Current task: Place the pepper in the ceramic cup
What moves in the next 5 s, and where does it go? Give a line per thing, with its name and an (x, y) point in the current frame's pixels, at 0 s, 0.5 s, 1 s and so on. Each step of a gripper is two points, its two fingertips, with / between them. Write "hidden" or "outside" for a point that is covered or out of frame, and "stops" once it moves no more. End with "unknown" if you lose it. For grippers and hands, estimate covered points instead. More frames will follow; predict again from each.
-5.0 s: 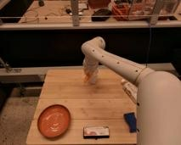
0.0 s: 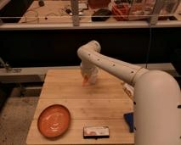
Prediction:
orange-red pepper: (86, 80) (86, 80) (85, 77) (85, 72) (87, 68) (89, 66) (90, 65) (89, 67) (89, 68) (90, 69) (91, 69)
robot's right gripper: (88, 78)/(86, 77) (88, 78)/(86, 77) (88, 75)/(86, 74) (87, 71)/(85, 70) (88, 68)/(86, 67) (89, 66)/(88, 64) (90, 64)/(90, 62) (89, 64)/(89, 62) (89, 68)/(89, 66) (91, 69)/(91, 67) (91, 69)/(91, 66)

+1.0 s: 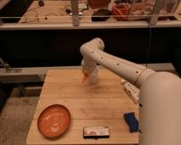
orange-red pepper: (85, 77) (85, 72) (87, 68) (89, 66) (90, 65) (89, 67) (89, 68) (90, 69) (91, 69) (90, 68) (90, 69)
robot's right gripper: (88, 75)/(86, 74) (87, 71)/(85, 70) (88, 68)/(86, 67) (89, 66)/(88, 64) (90, 64)/(90, 62) (89, 64)/(89, 62) (89, 68)/(89, 66) (91, 69)/(91, 67) (91, 69)/(91, 66) (91, 74)/(91, 60) (91, 75)/(91, 58)

